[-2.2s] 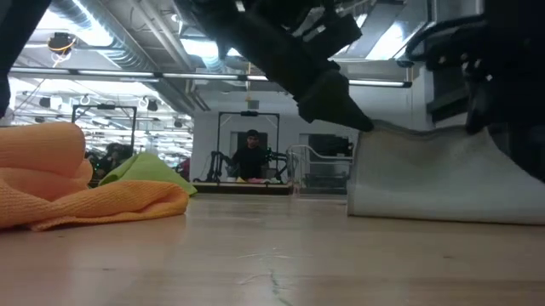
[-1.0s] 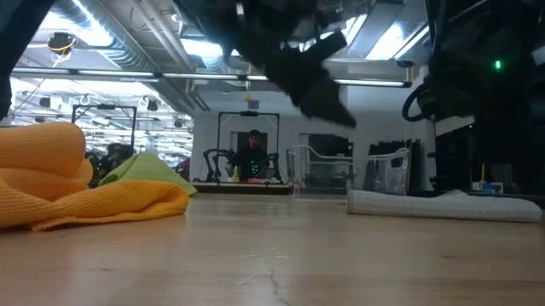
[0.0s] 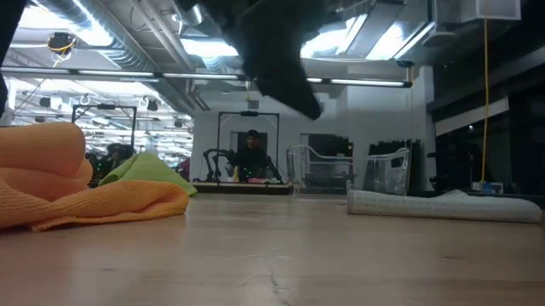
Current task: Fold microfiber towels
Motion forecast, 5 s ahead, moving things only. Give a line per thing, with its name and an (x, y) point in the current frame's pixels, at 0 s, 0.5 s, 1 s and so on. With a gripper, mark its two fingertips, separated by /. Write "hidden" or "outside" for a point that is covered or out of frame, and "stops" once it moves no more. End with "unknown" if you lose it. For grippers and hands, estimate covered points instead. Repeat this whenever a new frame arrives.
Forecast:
white waffle-weave towel: (444, 207) (444, 207) (444, 207) (444, 207) (444, 207) (444, 207) (444, 207) (444, 207) (441, 207) (436, 206) (432, 206)
robot's left gripper: (317, 116)/(319, 113) (330, 106)/(333, 102) (327, 109)/(330, 105) (320, 120)/(323, 117) (363, 122)/(367, 117) (366, 132)/(370, 130) (365, 132)/(371, 130) (367, 134)/(372, 131) (383, 179)/(389, 182) (374, 188)/(381, 195) (362, 198)/(368, 205)
robot's right gripper: outside outside (539, 38)/(535, 47) outside (538, 121)/(528, 130) (510, 139)/(491, 138) (504, 150)/(482, 150) (515, 163)/(487, 161) (536, 218)/(494, 200) (536, 229)/(496, 208) (536, 230)/(496, 208)

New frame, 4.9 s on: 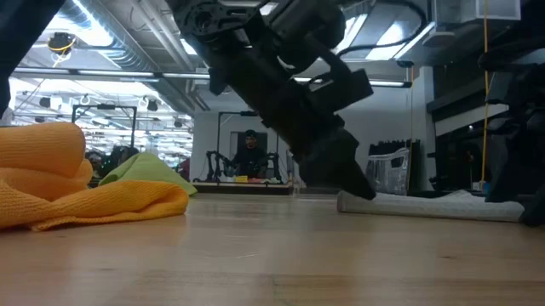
white waffle-weave towel: (433, 206) (431, 206) (429, 206) (420, 204) (418, 200) (427, 184) (444, 175) (447, 178) (444, 183) (442, 189) (439, 196)
robot's left gripper: (365, 188)/(371, 197) (351, 209)/(355, 216) (350, 211)/(355, 219) (351, 211)/(356, 216) (352, 212)/(353, 212) (346, 180)/(346, 180) (350, 168)/(350, 168) (377, 133)/(377, 133) (366, 156)/(366, 156) (364, 163)/(364, 163) (360, 165)/(361, 166)
robot's right gripper: (536, 230)/(496, 208) (536, 230)/(496, 209) (526, 231)/(502, 218) (498, 227)/(492, 223) (486, 219)/(485, 219) (495, 155)/(493, 155) (534, 143)/(532, 144) (522, 161)/(521, 161) (515, 166)/(514, 166) (496, 173)/(496, 173) (494, 188)/(495, 186)

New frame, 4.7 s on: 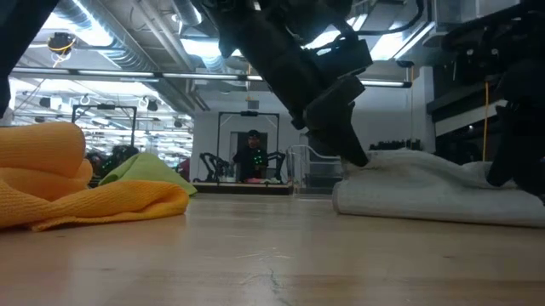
white waffle-weave towel: (441, 192) (437, 198) (435, 202) stops
robot's left gripper: (362, 163)/(362, 163) (357, 173)/(361, 174) (368, 141)/(373, 143) (281, 138)/(283, 141) (226, 111)/(226, 115) (299, 127)/(302, 125) (369, 147)/(375, 145) (404, 169)/(412, 168) (398, 174)/(405, 173) (382, 146)/(388, 145) (321, 144)/(325, 143)
robot's right gripper: (500, 184)/(500, 184) (492, 188)/(494, 185) (492, 165)/(495, 161) (476, 148)/(475, 147) (438, 147)/(437, 146) (460, 156)/(461, 153) outside outside outside outside (515, 159)/(519, 156)

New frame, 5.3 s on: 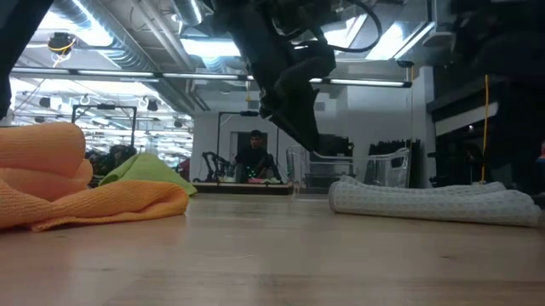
white waffle-weave towel: (435, 202) (435, 202) (435, 202) (435, 202) (435, 202) (435, 202) (435, 202) (432, 202) (419, 201) (406, 200) (397, 199)
robot's left gripper: (313, 149)/(316, 149) (313, 149)/(316, 149) (313, 149)/(316, 149) (315, 148)/(319, 147) (316, 148)/(320, 147) (318, 146)/(322, 146) (319, 146)/(323, 145) (365, 154)/(368, 152) (365, 181)/(370, 181) (384, 193)/(390, 192) (392, 181)/(398, 180)
robot's right gripper: (494, 169)/(502, 166) (504, 186)/(508, 178) (493, 101)/(498, 101) outside (460, 14)/(446, 21) (471, 78)/(465, 91) (473, 102)/(464, 117) (471, 153)/(466, 161) (490, 211)/(484, 211) (457, 210)/(448, 206) (418, 181)/(410, 177)

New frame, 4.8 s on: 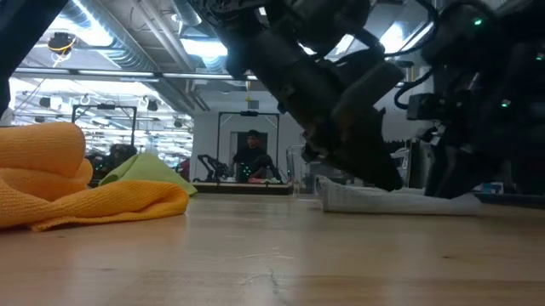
white waffle-weave towel: (398, 199) (396, 199) (394, 199) (394, 199) (394, 199) (393, 199) (386, 198) (374, 194) (363, 191) (357, 190) (355, 189)
robot's left gripper: (395, 187)/(400, 186) (368, 138)/(371, 137) (352, 133)/(355, 132) (368, 148)/(372, 147) (372, 153)/(376, 152) (369, 189)/(372, 189) (365, 207)/(366, 207) (366, 218)/(366, 218) (365, 219)/(366, 219) (365, 220)/(365, 220) (370, 210)/(370, 210)
robot's right gripper: (437, 206)/(428, 201) (426, 144)/(420, 144) (521, 178)/(513, 176) (524, 213)/(515, 209) (493, 219)/(487, 215) (484, 222)/(478, 217) (461, 216)/(456, 211) (426, 205)/(424, 200) (393, 187)/(391, 184) (375, 194)/(373, 191) (367, 186)/(364, 184)

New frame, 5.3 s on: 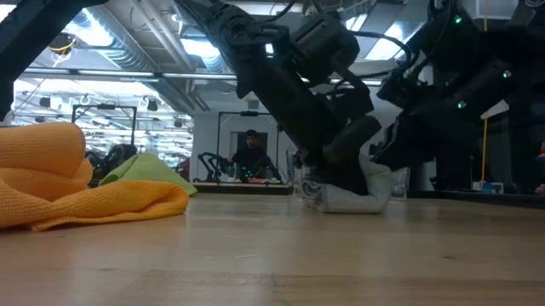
white waffle-weave towel: (354, 188) (349, 181) (351, 170) (352, 142) (340, 123) (321, 114) (310, 146) (316, 163) (322, 177) stops
robot's left gripper: (369, 194)/(369, 194) (364, 180)/(364, 180) (358, 159)/(358, 159) (358, 119)/(358, 119) (339, 89)/(339, 89) (317, 96)/(318, 96) (311, 133)/(311, 133) (318, 145)/(318, 145) (341, 135)/(341, 135) (321, 107)/(321, 107) (272, 75)/(272, 75)
robot's right gripper: (362, 171)/(360, 170) (356, 154)/(353, 153) (355, 135)/(352, 134) (354, 98)/(353, 100) (331, 71)/(332, 71) (308, 85)/(309, 85) (303, 123)/(304, 122) (315, 142)/(316, 142) (346, 161)/(346, 162) (370, 122)/(371, 124) (360, 112)/(360, 114)

